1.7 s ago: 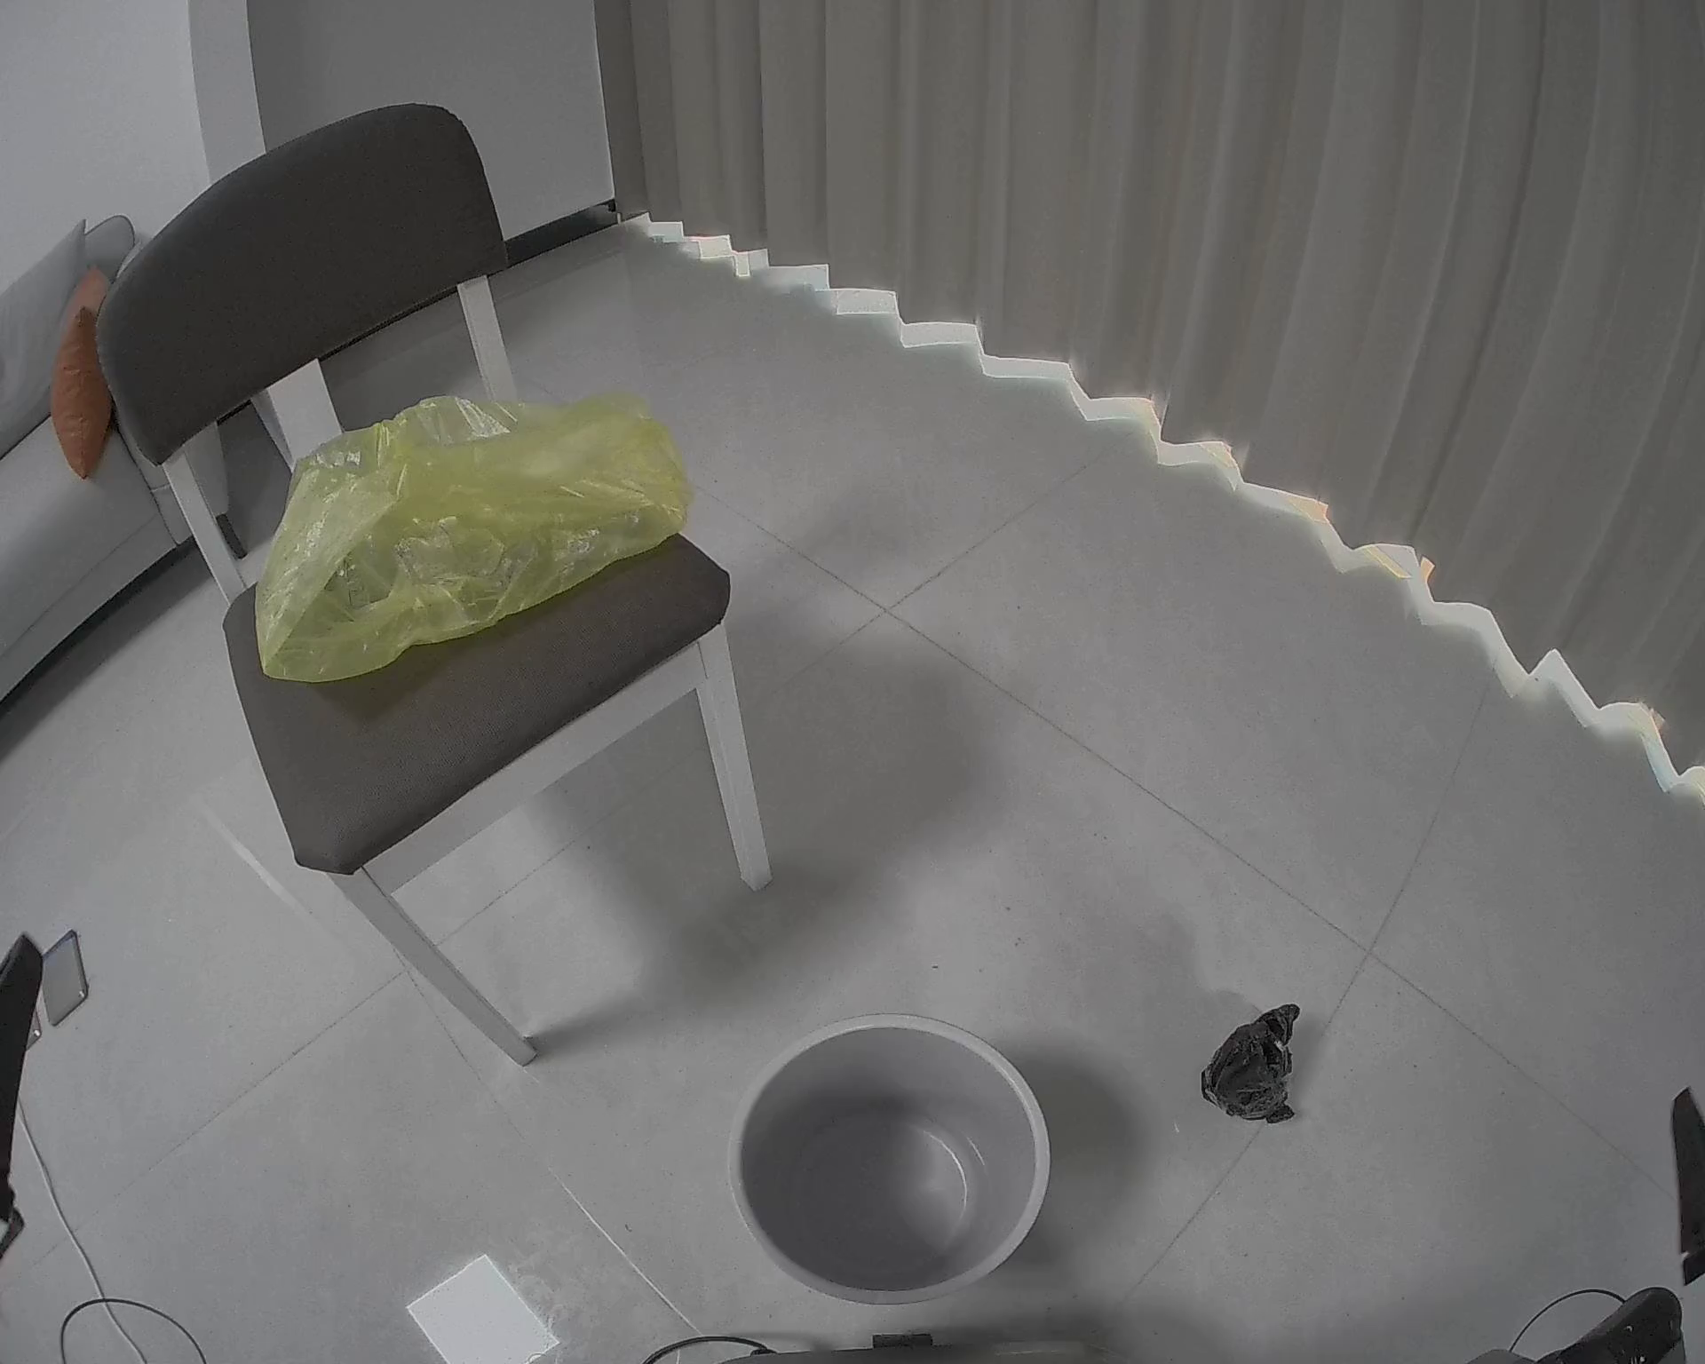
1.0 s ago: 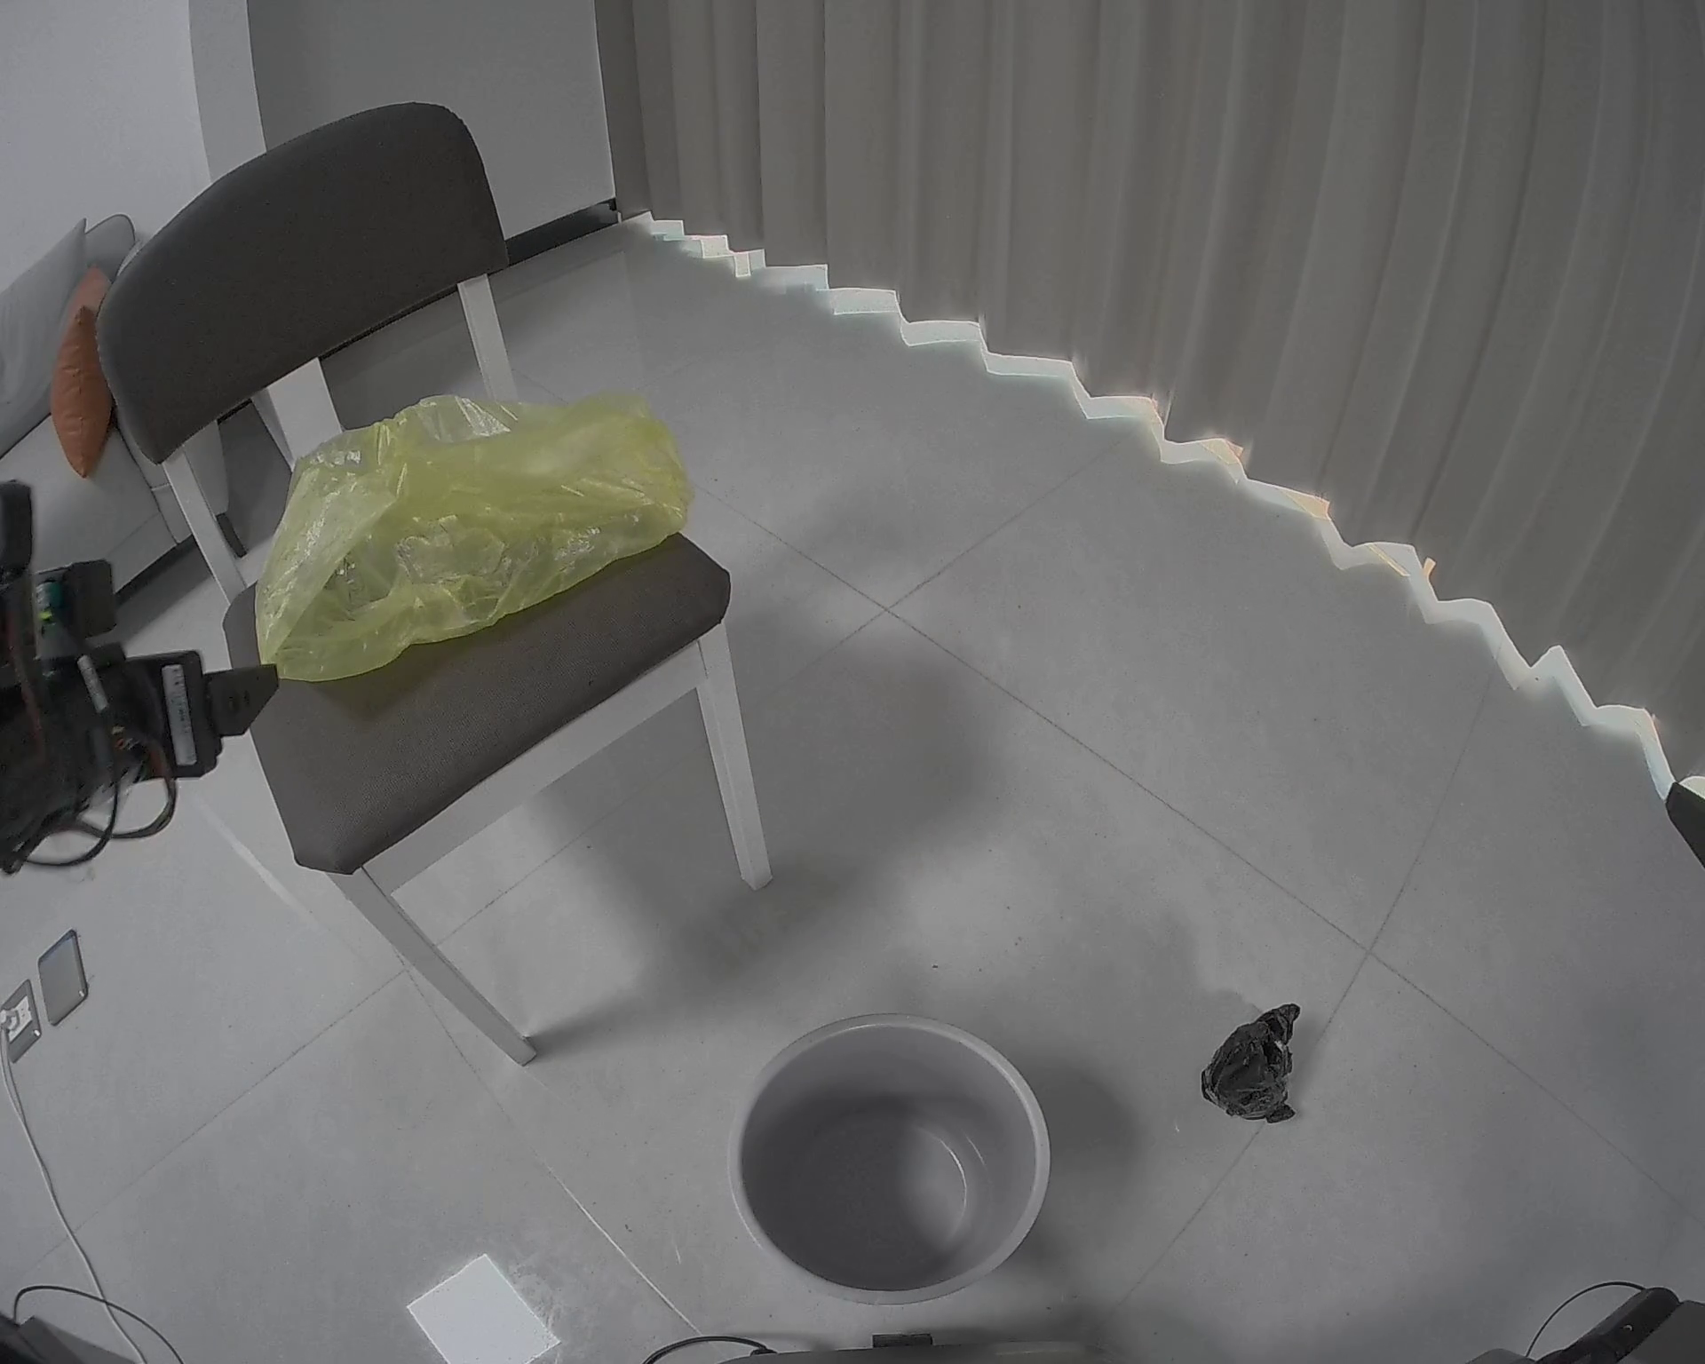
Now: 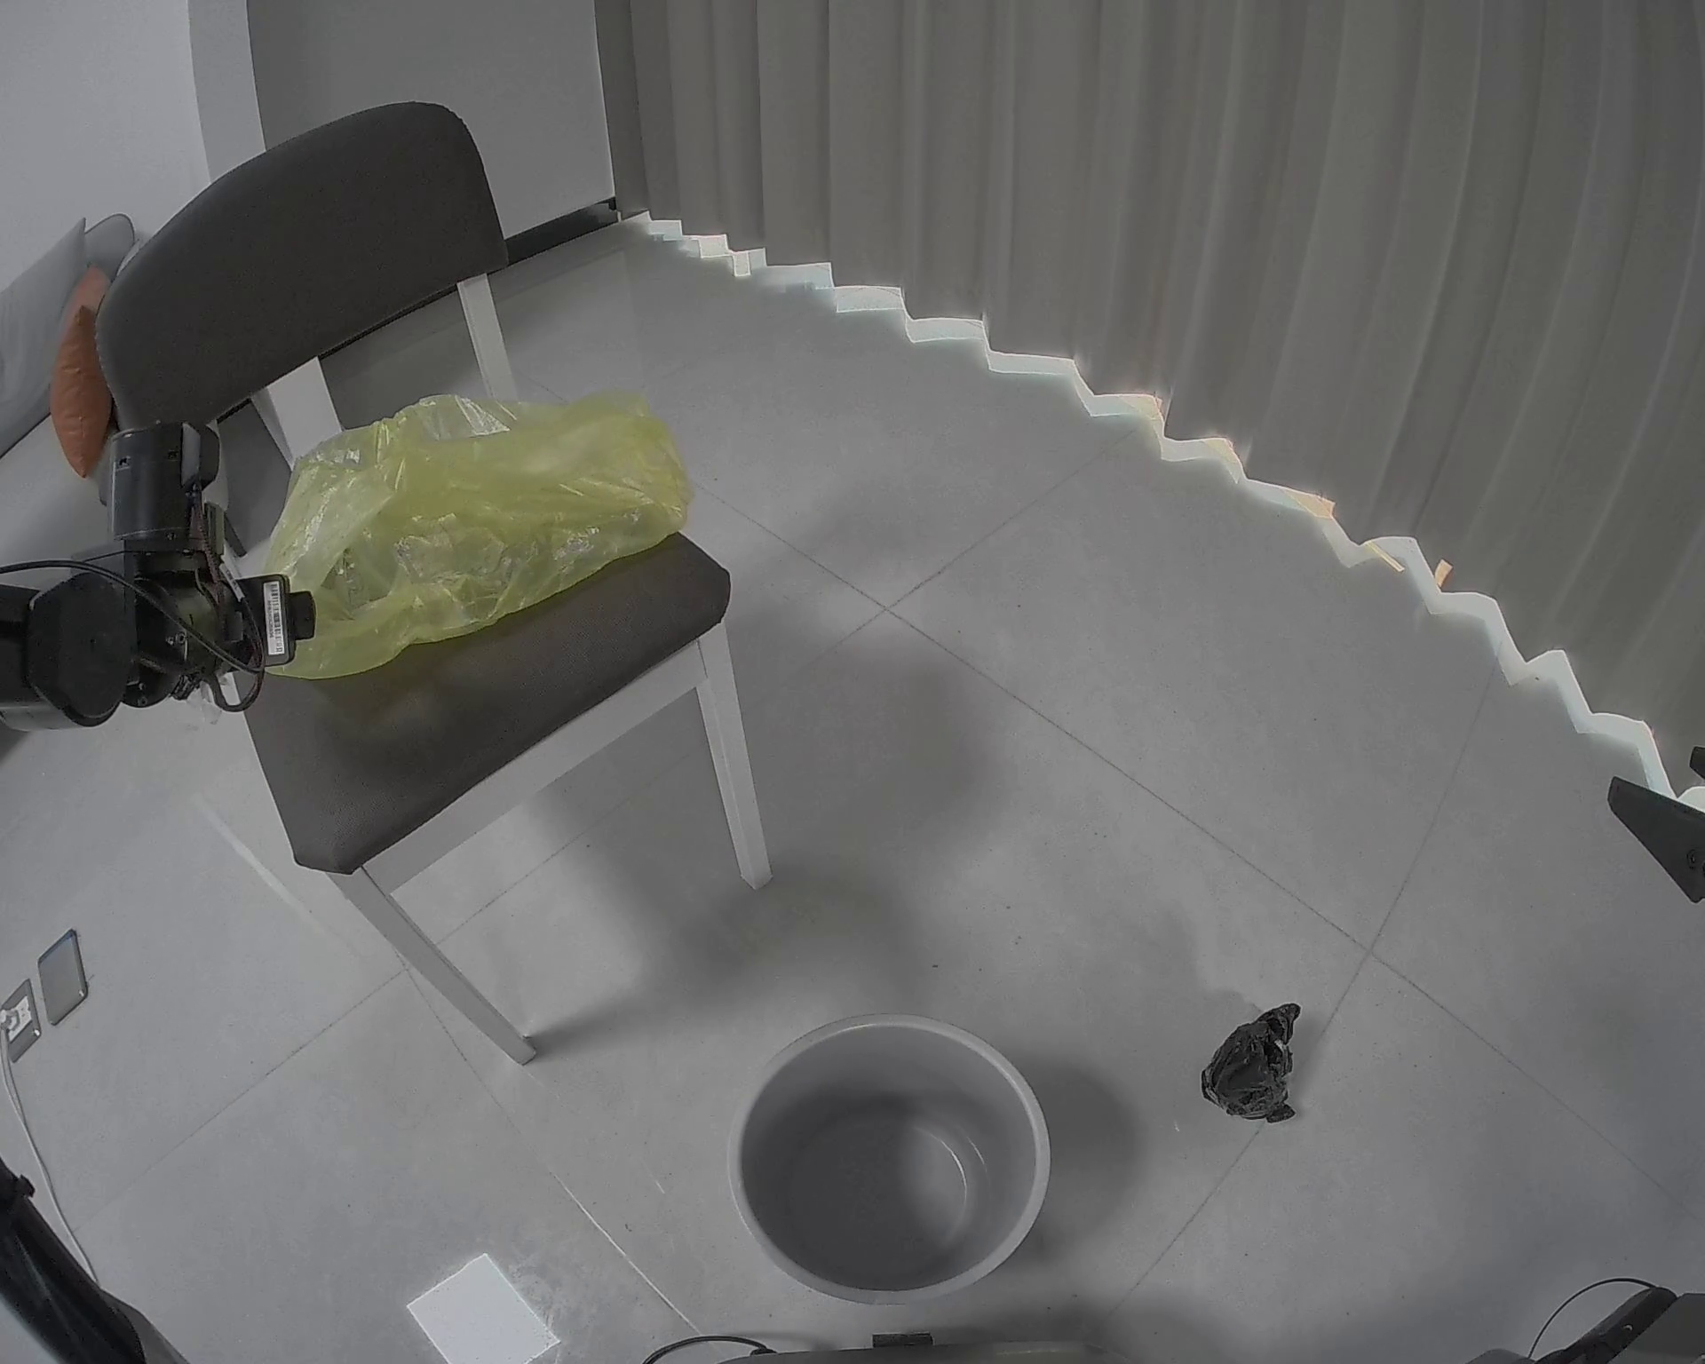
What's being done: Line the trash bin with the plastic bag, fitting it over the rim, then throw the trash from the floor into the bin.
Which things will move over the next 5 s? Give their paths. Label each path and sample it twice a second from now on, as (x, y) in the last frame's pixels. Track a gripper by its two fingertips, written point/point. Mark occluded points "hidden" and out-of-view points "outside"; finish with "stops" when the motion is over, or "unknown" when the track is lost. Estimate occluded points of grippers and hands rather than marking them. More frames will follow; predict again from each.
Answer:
yellow plastic bag: (466, 527) (464, 518) (463, 508) (461, 498) (589, 666) (718, 835) (850, 826) (866, 834) (817, 846) (794, 853) (794, 858)
robot's left gripper: (193, 635)/(310, 622) (213, 632)/(323, 620) (275, 597)/(282, 596) (343, 525)/(348, 530) (479, 501)/(482, 511) (586, 677)/(589, 693) (717, 749)/(721, 771) (789, 683)/(794, 704) (827, 663)/(833, 683) (830, 657)/(836, 678) (844, 629)/(850, 649)
robot's right gripper: (1618, 785)/(1696, 759) (1615, 792)/(1693, 764) (1610, 793)/(1688, 765) (1581, 849)/(1661, 794) (1562, 794)/(1623, 719) (1444, 642)/(1518, 608) (1283, 609)/(1377, 583) (1227, 775)/(1325, 729) (1172, 906)/(1270, 847) (1114, 830)/(1218, 788) (1084, 892)/(1190, 843)

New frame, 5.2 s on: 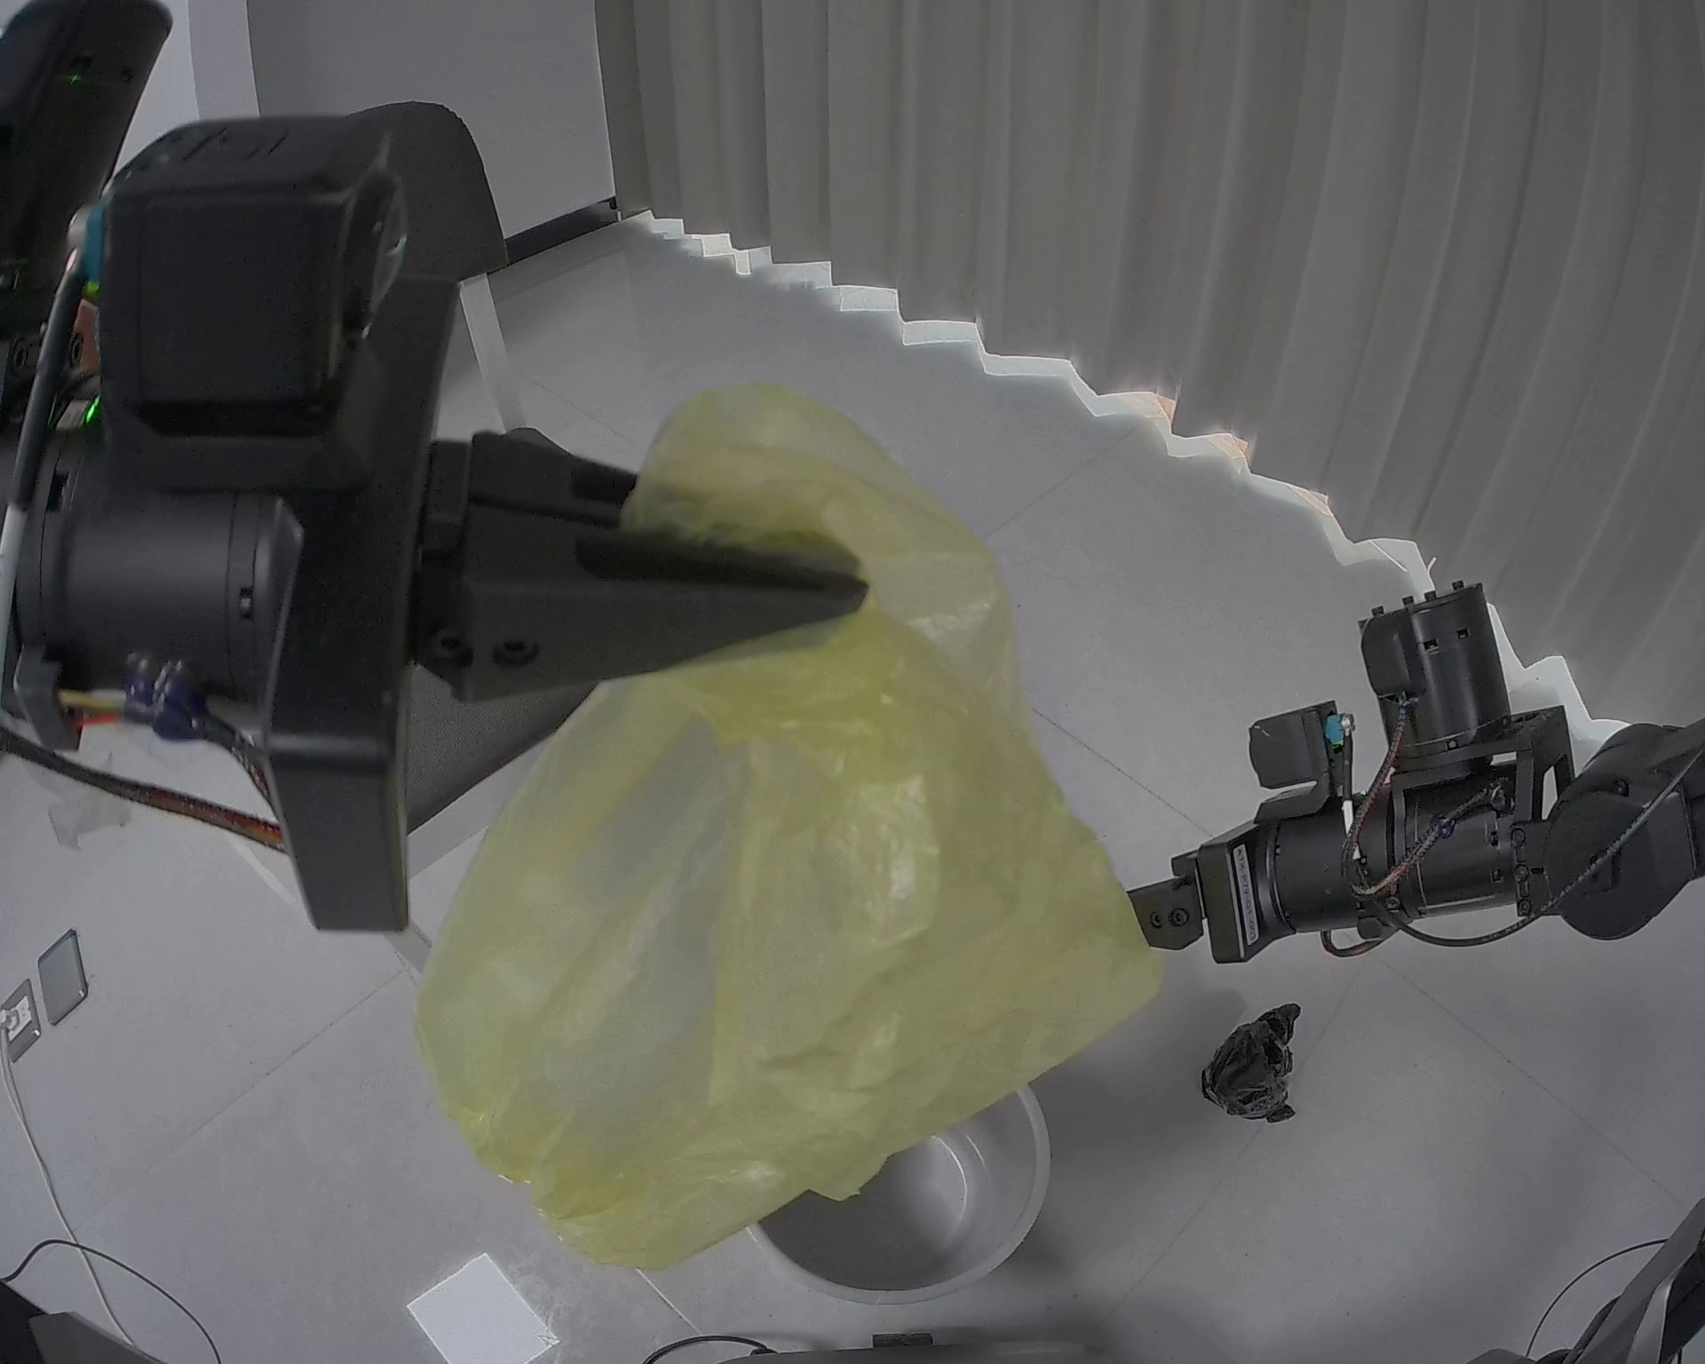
yellow plastic bag: (778, 852) (746, 794) (754, 733) (749, 648) (746, 601) (745, 612) (744, 622) (759, 621) (821, 610) (847, 615) (859, 652)
robot's left gripper: (851, 600)/(857, 620) (785, 501)/(792, 521) (684, 352)/(689, 370) (616, 208)/(620, 223) (614, 190)/(618, 203) (619, 206)/(623, 220) (629, 210)/(632, 224) (631, 159)/(636, 171) (632, 172)/(636, 185) (630, 178)/(634, 190) (642, 182)/(646, 194)
robot's right gripper: (1071, 916)/(1177, 870) (1041, 938)/(1141, 904) (1095, 1063)/(1184, 988) (1091, 1069)/(1182, 997) (1075, 968)/(1166, 910) (1144, 785)/(1228, 773) (1056, 783)/(1151, 772) (1046, 896)/(1142, 869) (1089, 879)/(1180, 852) (1161, 893)/(1247, 845) (1179, 896)/(1225, 865)

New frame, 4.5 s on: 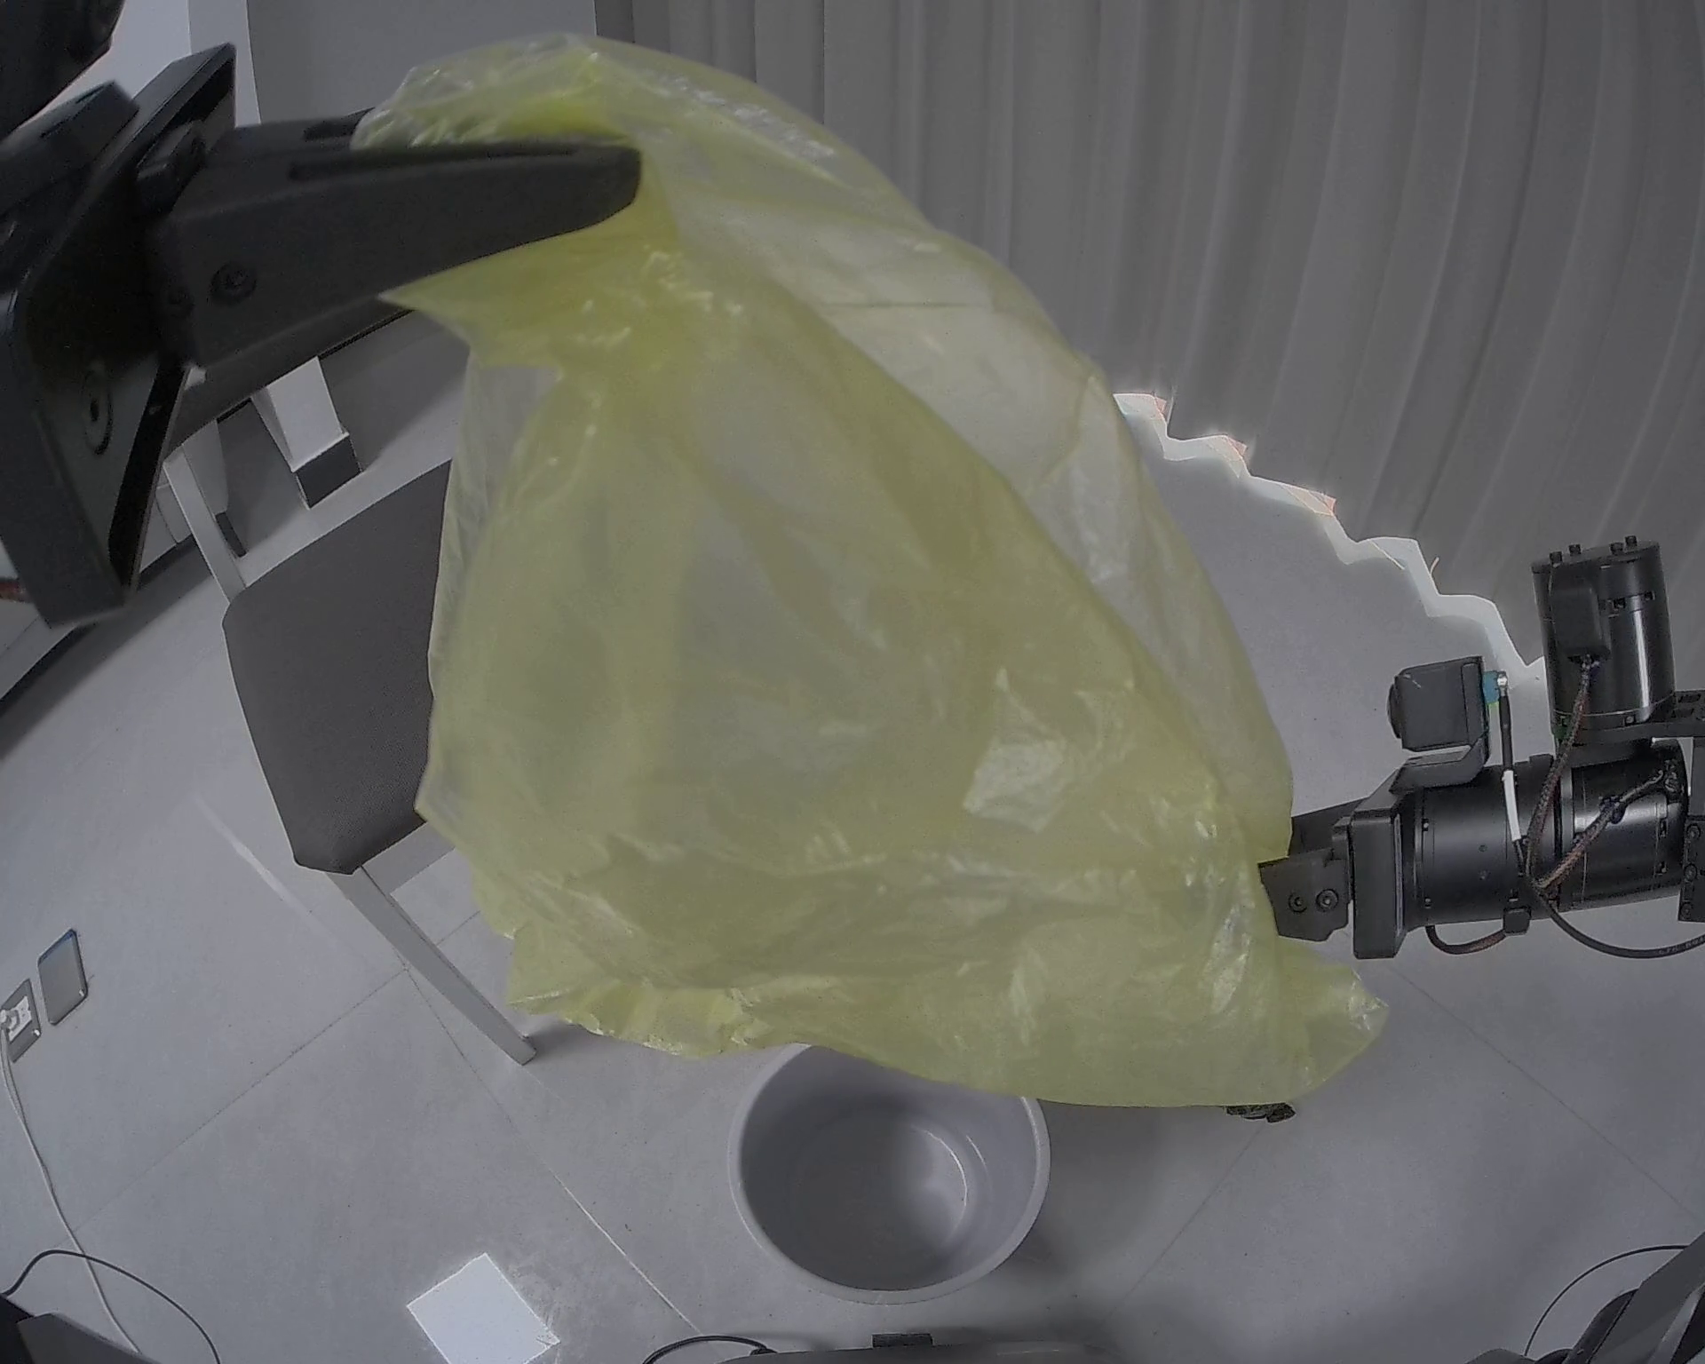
yellow plastic bag: (847, 615) (859, 652) (872, 689) (889, 762) (912, 890) (936, 1017) (951, 1090) (960, 1125) (946, 1100) (946, 1076) (927, 1100)
robot's left gripper: (630, 178)/(634, 190) (642, 182)/(646, 194) (633, 246)/(641, 254) (580, 639)/(591, 643) (553, 925)/(563, 928) (652, 1008)/(661, 1010) (756, 1104)/(765, 1106) (777, 1117)/(785, 1119) (760, 1089)/(768, 1091) (760, 1061)/(767, 1062) (735, 1105)/(742, 1106)
robot's right gripper: (1161, 893)/(1247, 845) (1179, 896)/(1225, 865) (1213, 867)/(1218, 864) (1250, 890)/(1255, 888) (1214, 964)/(1219, 961) (1127, 1014)/(1132, 1011) (1126, 1083)/(1131, 1080) (1107, 1095)/(1112, 1092) (1102, 1085)/(1107, 1083) (1078, 1029)/(1083, 1027) (1071, 1062)/(1076, 1059)

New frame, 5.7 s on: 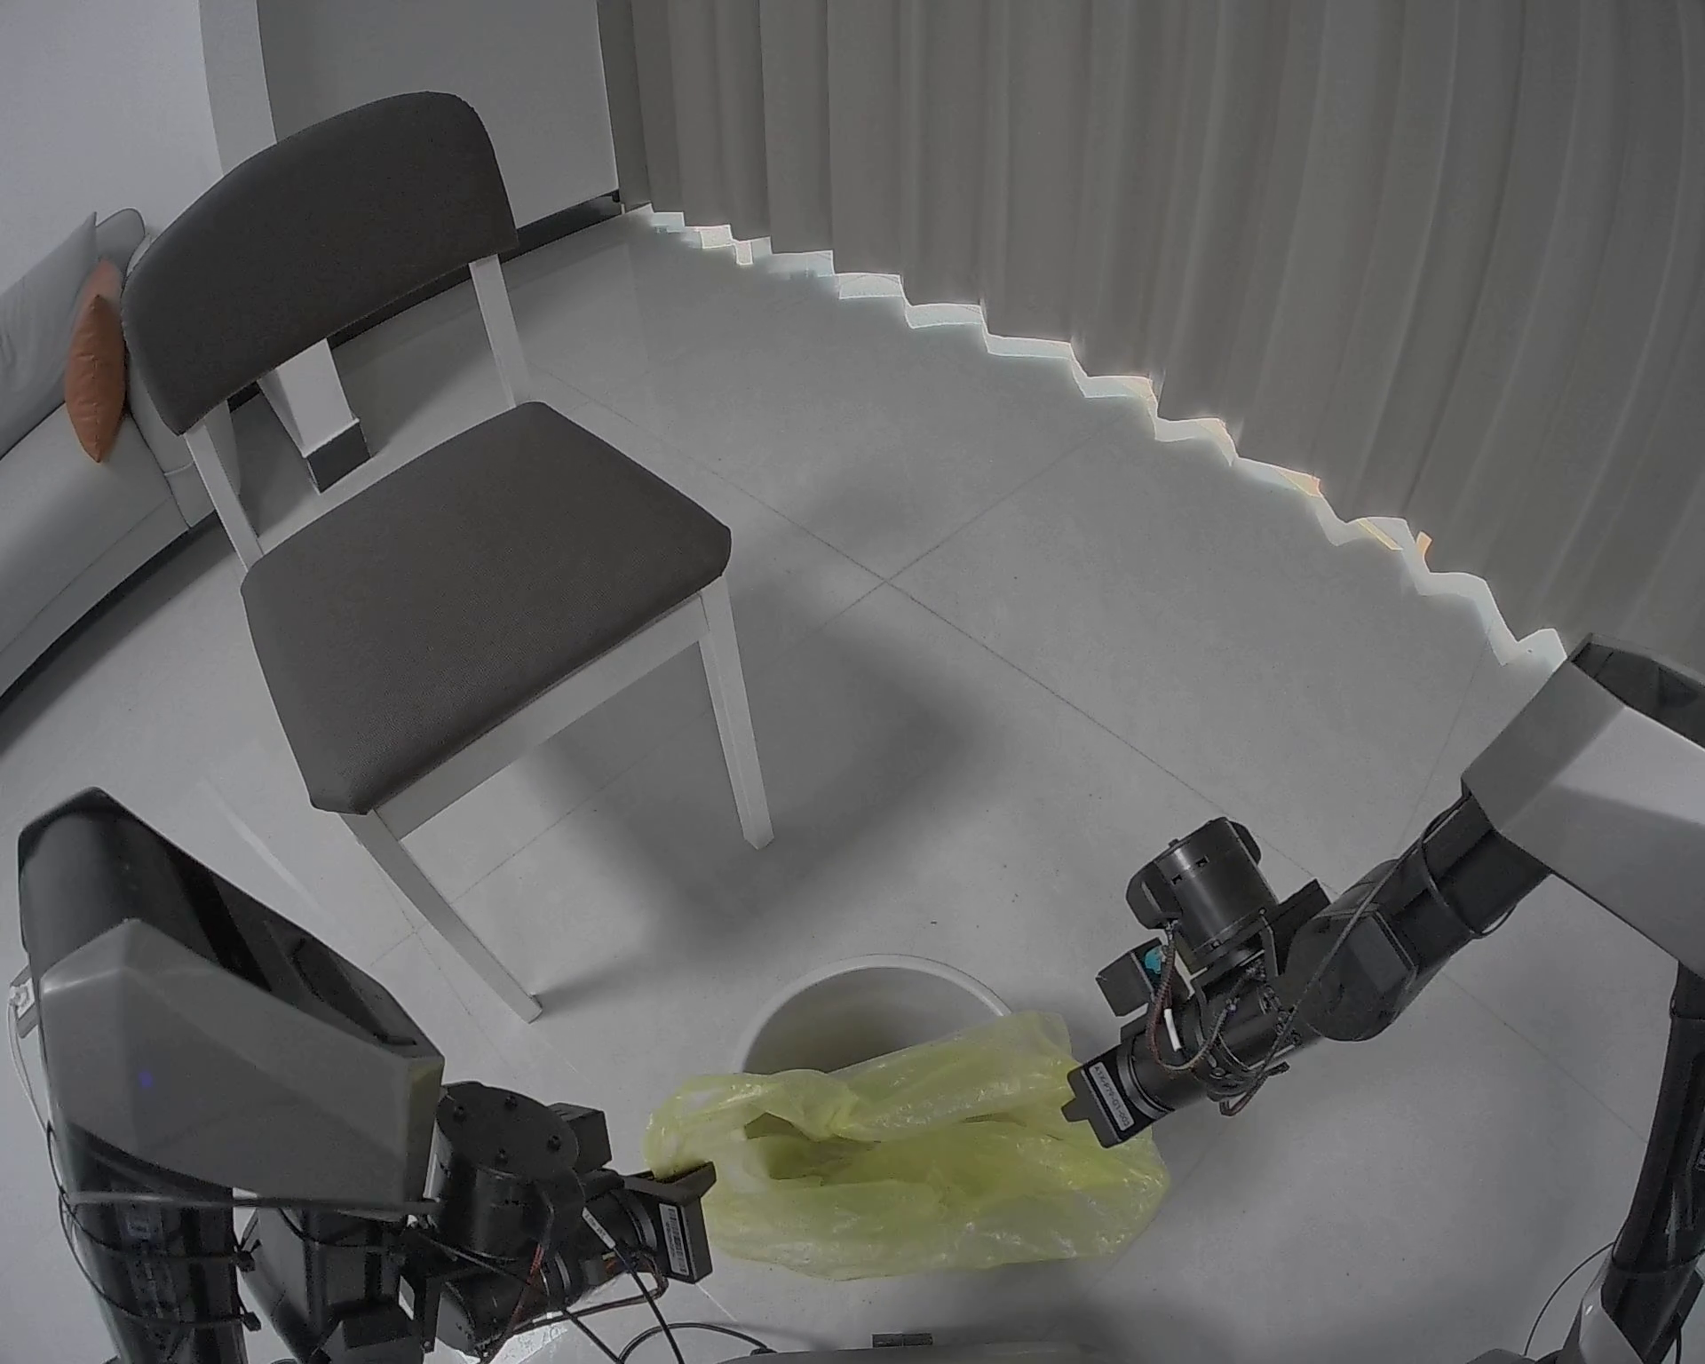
yellow plastic bag: (911, 1156) (890, 1108) (894, 1107) (898, 1106) (898, 1108) (891, 1102) (889, 1098) (892, 1098) (894, 1098) (899, 1098) (903, 1081)
robot's left gripper: (705, 1176)/(711, 1178) (676, 1115)/(682, 1116) (659, 1184)/(665, 1185) (688, 1106)/(695, 1107) (681, 1094)/(687, 1095) (642, 1094)/(736, 1102) (614, 1063)/(734, 1071) (693, 991)/(814, 1057) (724, 1005)/(822, 1097) (753, 1020)/(812, 1076) (791, 988)/(796, 991)
robot's right gripper: (1071, 1112)/(1076, 1109) (1051, 1036)/(1056, 1034) (1087, 1106)/(1091, 1103) (1075, 1027)/(1080, 1025) (1081, 1039)/(1124, 1019) (1019, 1010)/(1116, 954) (1065, 1036)/(1158, 975) (1113, 1027)/(1208, 965) (1127, 1051)/(1214, 988) stops

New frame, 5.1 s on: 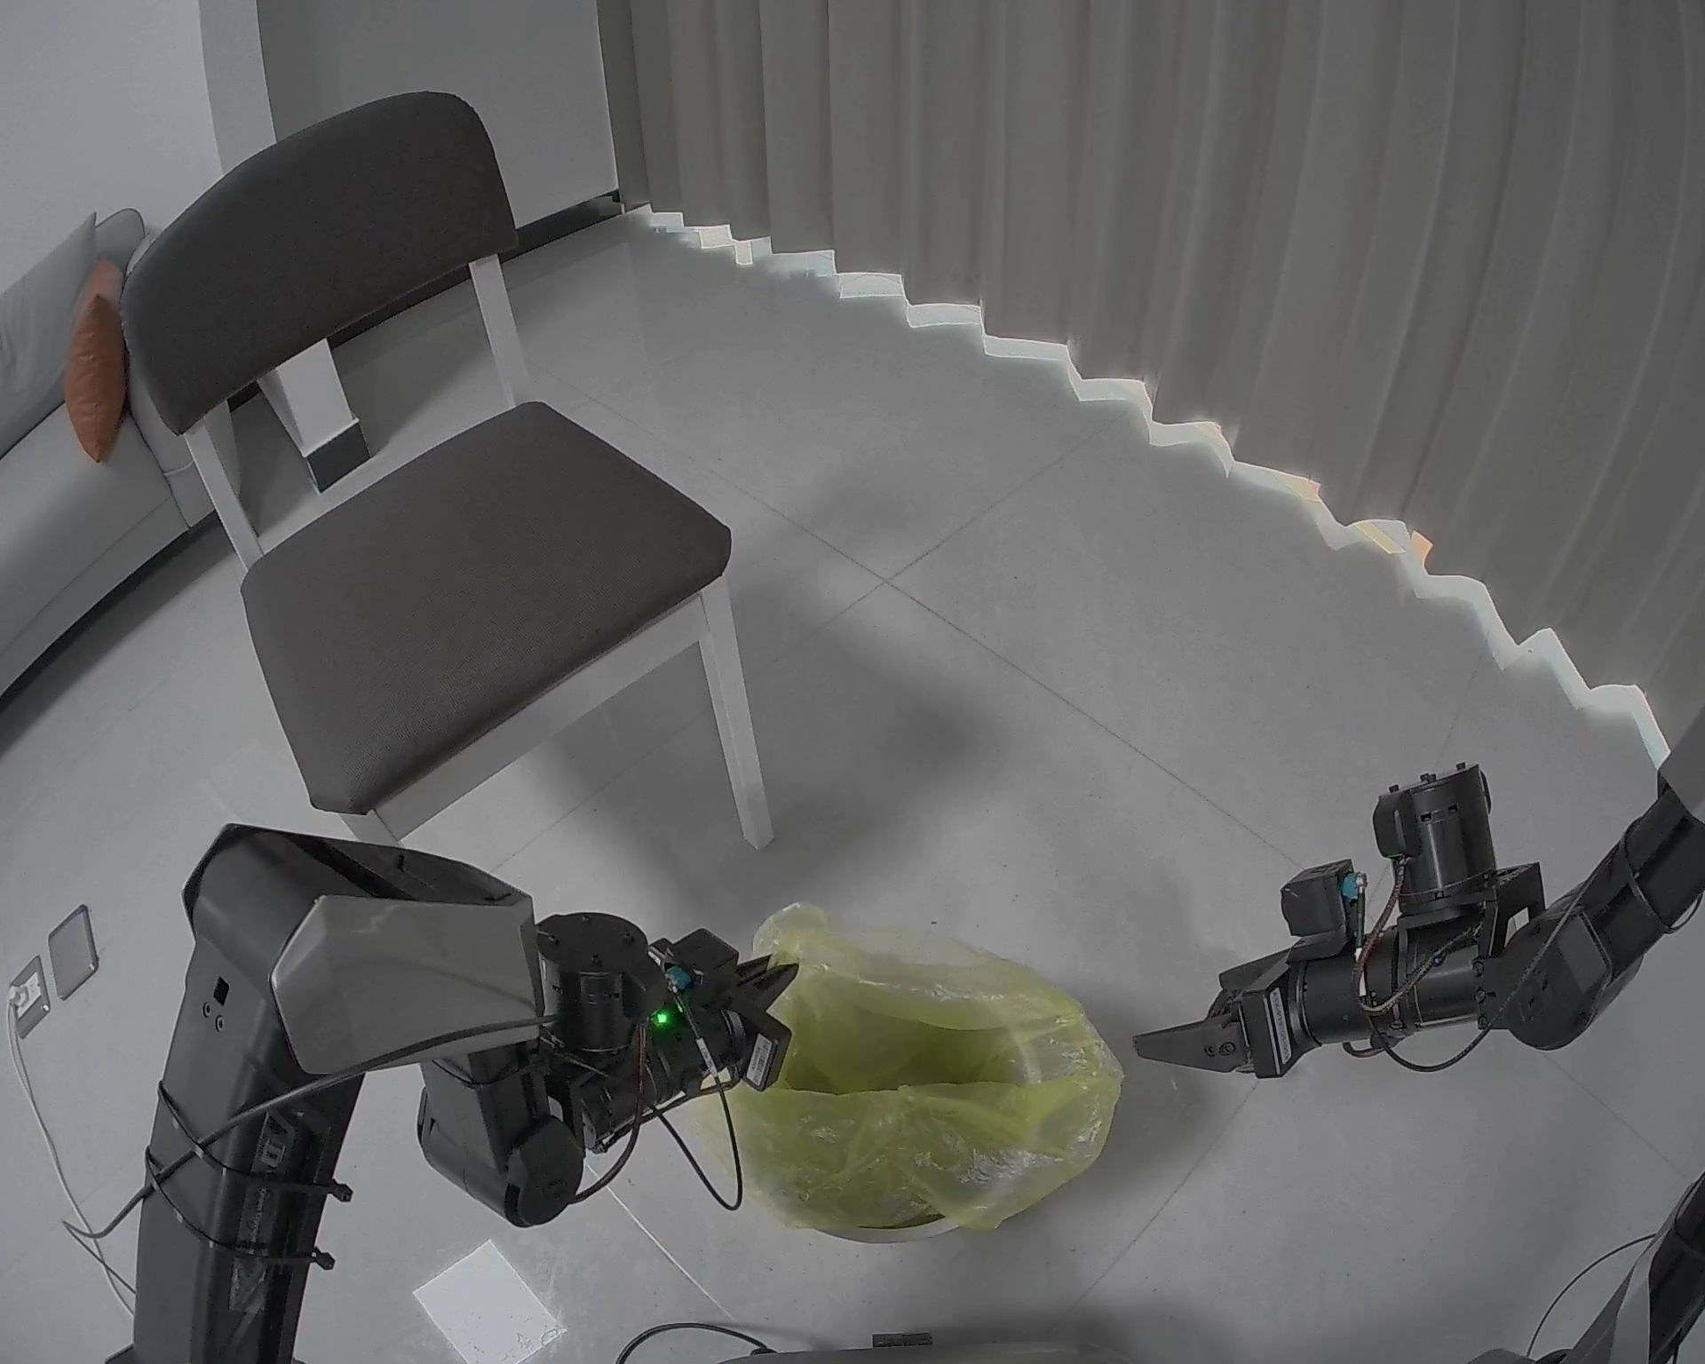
robot's left gripper: (790, 967)/(795, 970) (794, 932)/(799, 934) (761, 911)/(846, 948) (686, 930)/(800, 973) (636, 979)/(751, 1022) (615, 990)/(725, 1025) (621, 995)/(727, 1026) (595, 993)/(698, 1039) (582, 982)/(689, 1025) (567, 975)/(680, 1015) (584, 949)/(704, 992)
robot's right gripper: (1140, 1042)/(1223, 985) (1144, 1043)/(1227, 988) (1147, 1043)/(1230, 990) (1111, 1013)/(1196, 965) (1072, 1063)/(1158, 1005) (1066, 1066)/(1150, 1007) (1065, 1077)/(1148, 1017) (1083, 1107)/(1161, 1040) (1124, 1062)/(1204, 998) (1106, 1043)/(1189, 970) (917, 1131)/(1005, 1041)

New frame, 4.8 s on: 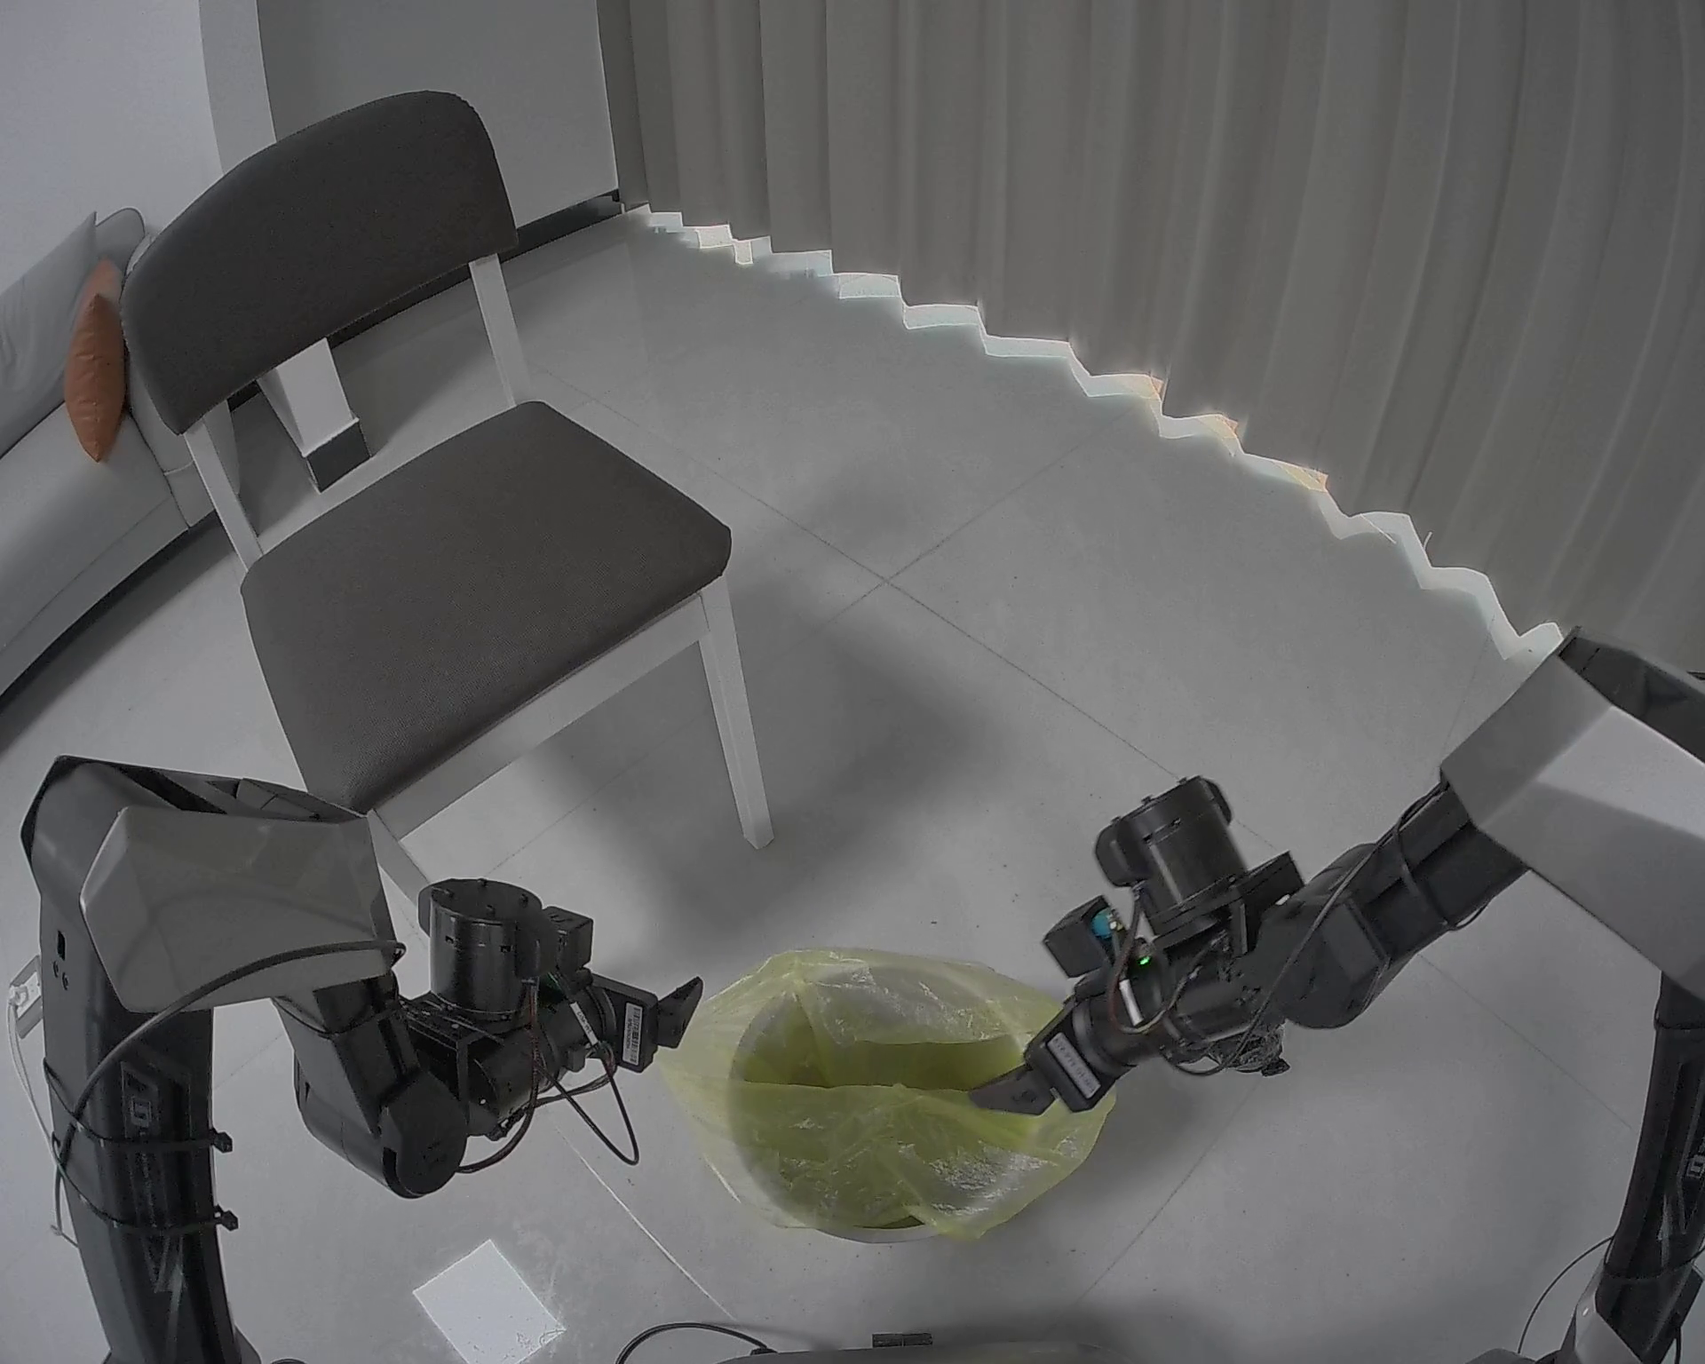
robot's left gripper: (578, 951)/(696, 992) (588, 946)/(709, 991) (588, 950)/(710, 995) (620, 975)/(742, 1022) (661, 1010)/(782, 1065) (719, 1028)/(835, 1096) (737, 1056)/(837, 1142) (706, 1127)/(793, 1225) (674, 1118)/(775, 1209) (653, 1064)/(764, 1147) (670, 1003)/(786, 1076)
robot's right gripper: (981, 1093)/(1071, 1008) (882, 1152)/(966, 1065) (925, 1154)/(940, 1137) (913, 1244)/(917, 1239) (906, 1311)/(950, 1223) (898, 1296)/(967, 1172) (1000, 1101)/(1095, 1000) (1050, 1041)/(1140, 965) (1043, 1121)/(1124, 1036) (1076, 1136)/(1146, 1046) (1107, 1112)/(1181, 1022)

